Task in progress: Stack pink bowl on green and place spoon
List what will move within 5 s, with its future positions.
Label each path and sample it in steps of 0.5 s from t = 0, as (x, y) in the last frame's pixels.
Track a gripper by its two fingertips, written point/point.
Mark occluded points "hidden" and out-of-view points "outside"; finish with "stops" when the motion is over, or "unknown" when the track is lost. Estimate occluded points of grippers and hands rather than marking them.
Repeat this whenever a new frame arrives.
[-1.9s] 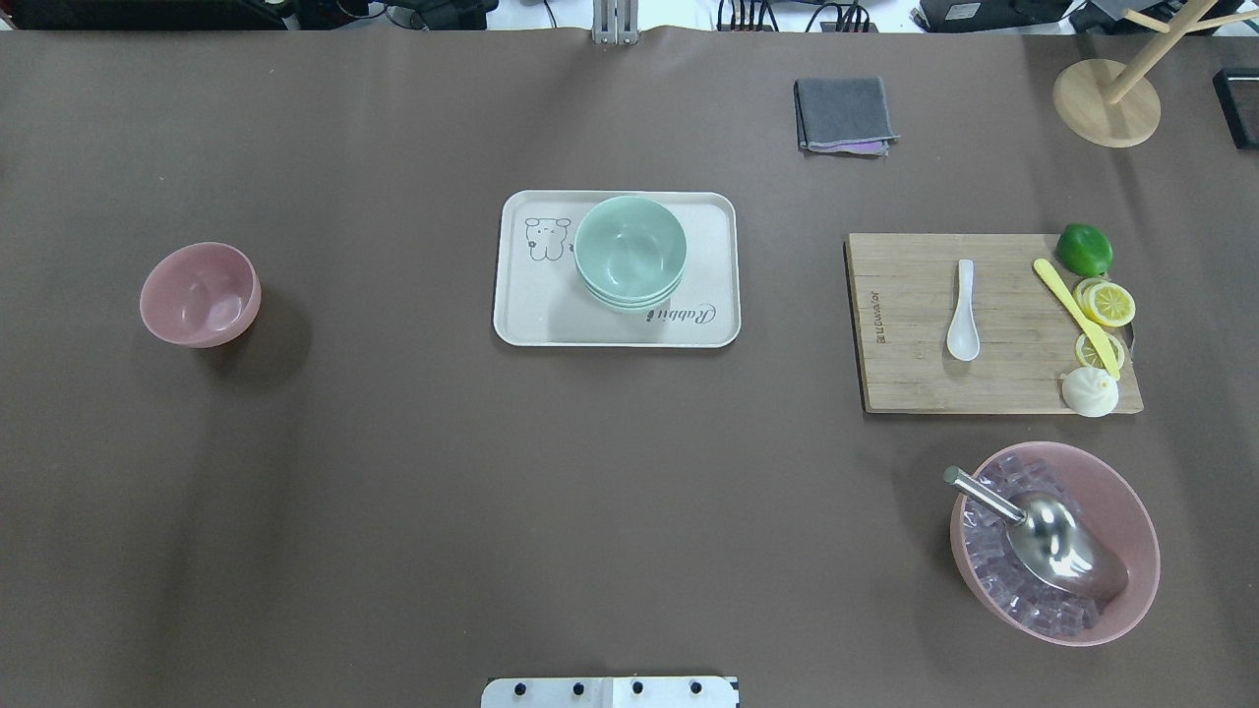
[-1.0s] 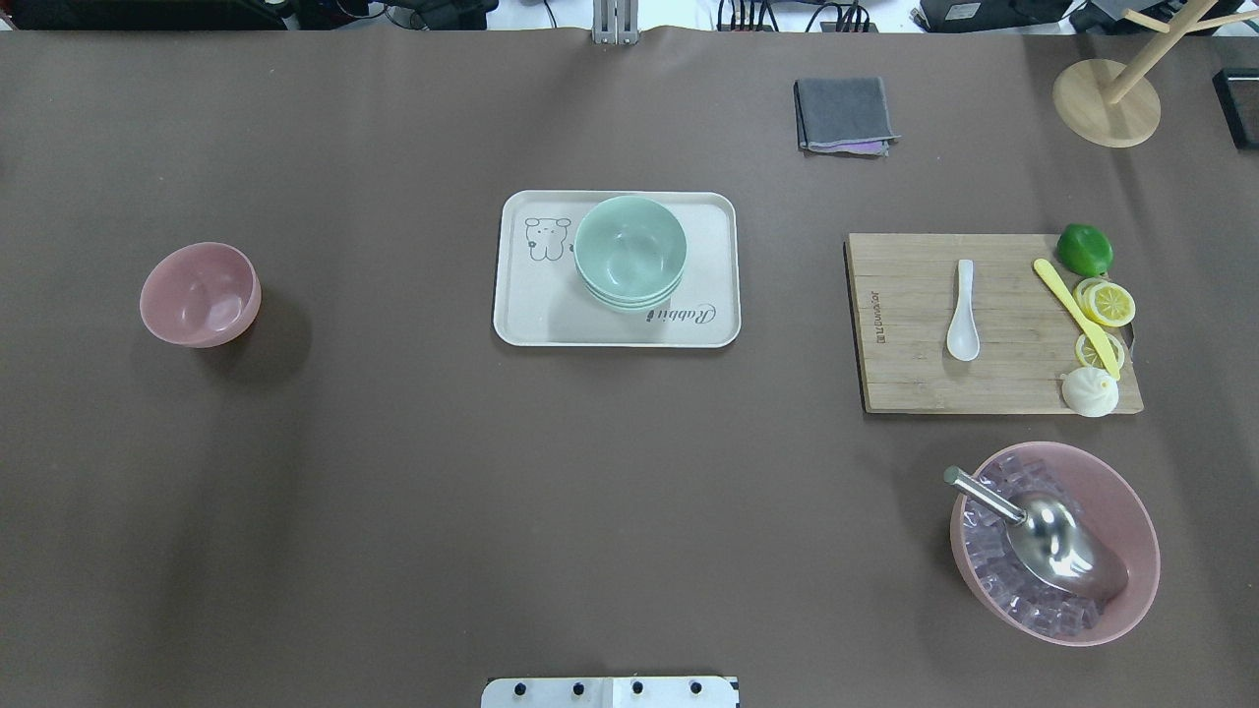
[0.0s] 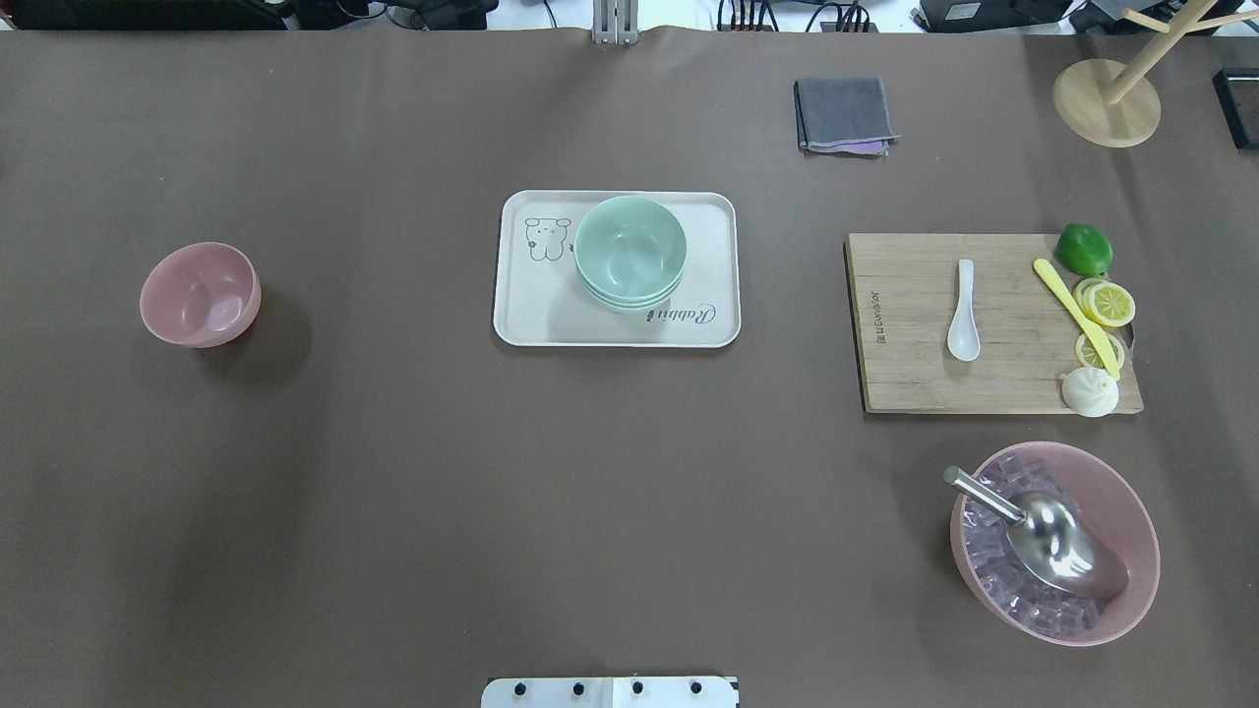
small pink bowl: (201, 295) (201, 295) (201, 295) (201, 295) (201, 295) (201, 295) (201, 295) (201, 295) (205, 295) (235, 289) (385, 259)
robot's left gripper: outside outside outside outside outside (25, 245)/(93, 254) (93, 271)/(154, 279) (140, 281)/(161, 284) (154, 285)/(164, 286) (196, 268)/(199, 268) (305, 211)/(308, 211)
robot's right gripper: outside outside outside outside outside (1135, 294)/(1209, 286) (1117, 301)/(1190, 294) stops

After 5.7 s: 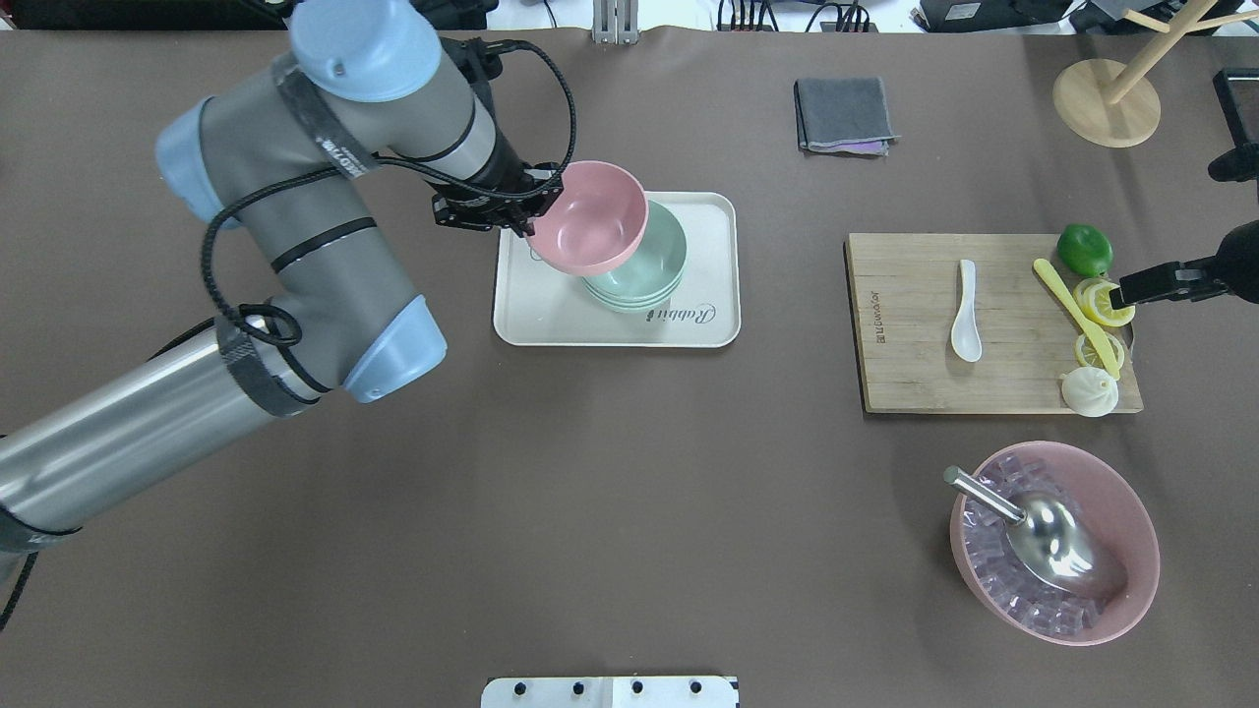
small pink bowl: (586, 218) (617, 224) (623, 235) stops
robot's left gripper: (527, 227)/(529, 226) (555, 231)/(558, 230) (567, 246)/(570, 246) (574, 255)/(577, 255) (571, 252)/(574, 251) (569, 252)/(572, 251) (569, 251)/(572, 250) (569, 250)/(572, 249) (570, 253)/(574, 252) (549, 247)/(596, 236) (428, 218)/(507, 210)

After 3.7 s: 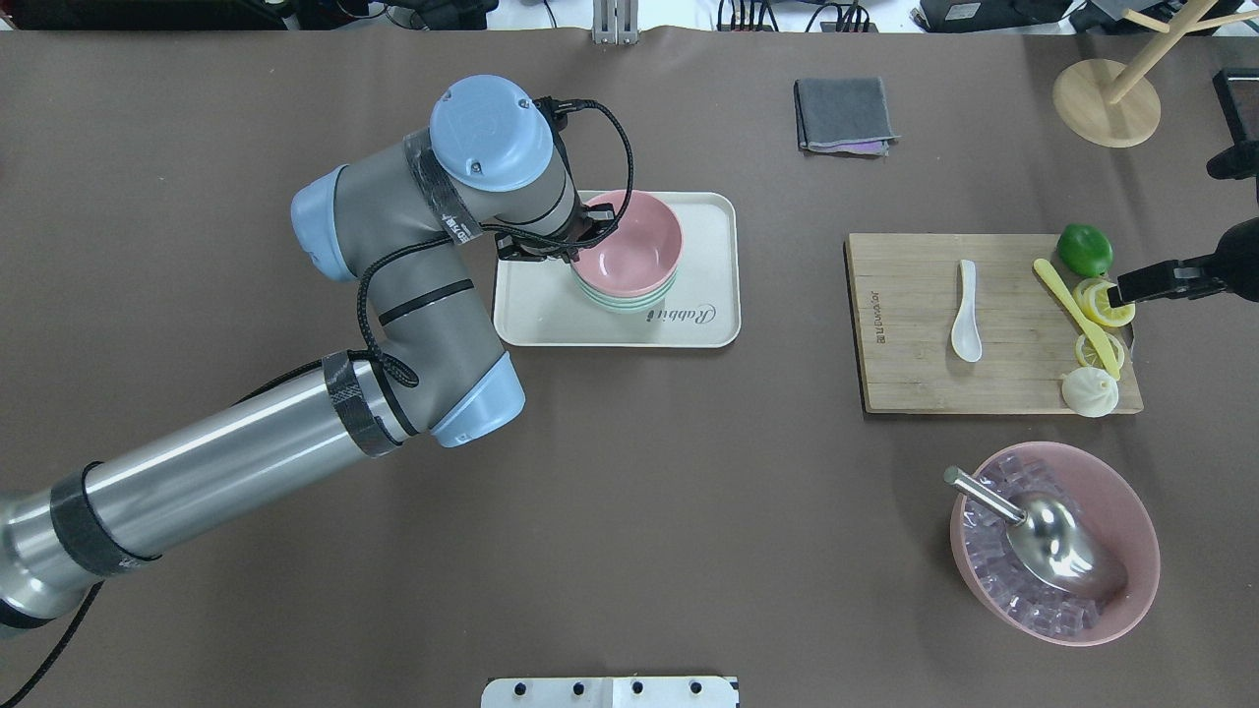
robot's left gripper: (570, 252)/(573, 252) (565, 252)/(578, 249) (519, 237)/(593, 222) (288, 186)/(373, 191) outside outside outside outside stops
robot's right gripper: (1113, 298)/(1186, 290) (1113, 298)/(1186, 290) (1110, 298)/(1183, 291) (1059, 293)/(1132, 292) (965, 296)/(1037, 303) (951, 306)/(1022, 316) (947, 299)/(1011, 308) (956, 300)/(995, 306) stops

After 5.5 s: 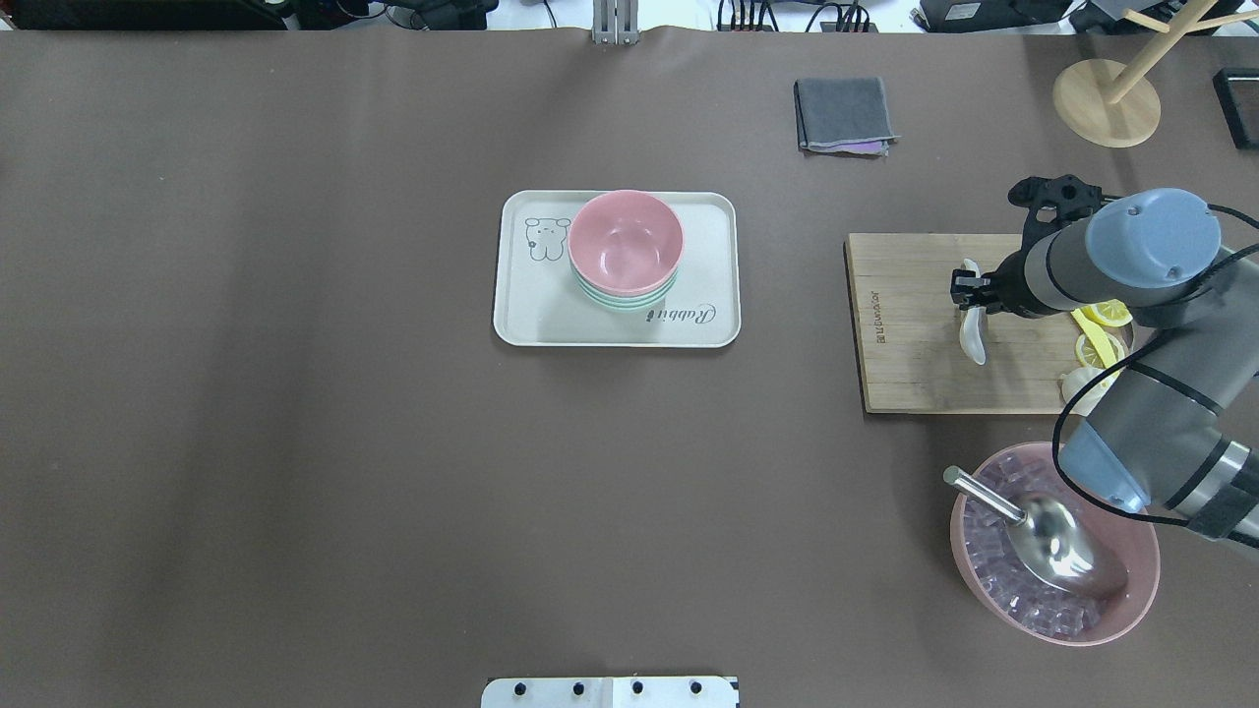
white ceramic spoon: (972, 319) (977, 314) (966, 298) (882, 261) (725, 243) (653, 243) (629, 244) (635, 243) (635, 236) stops
robot's right gripper: (963, 301)/(987, 305) (966, 299)/(981, 302) (972, 284)/(976, 285) (895, 235)/(900, 237) (717, 217)/(722, 219) (654, 223)/(658, 225) (644, 221)/(649, 224) (648, 220)/(653, 222) (642, 218)/(663, 226) (621, 191)/(690, 216) (700, 157)/(777, 167)

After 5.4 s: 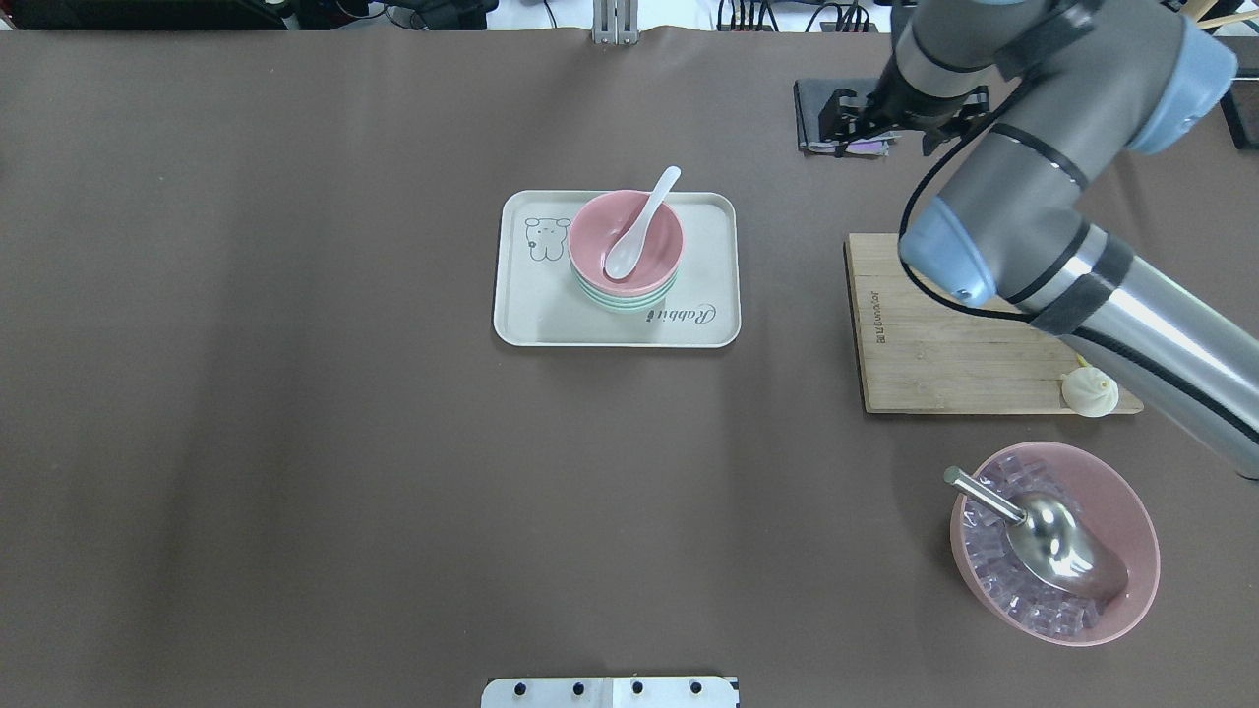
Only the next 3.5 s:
robot's right gripper: (823, 151)/(903, 150) (1033, 141)/(1115, 132) outside outside outside outside stops

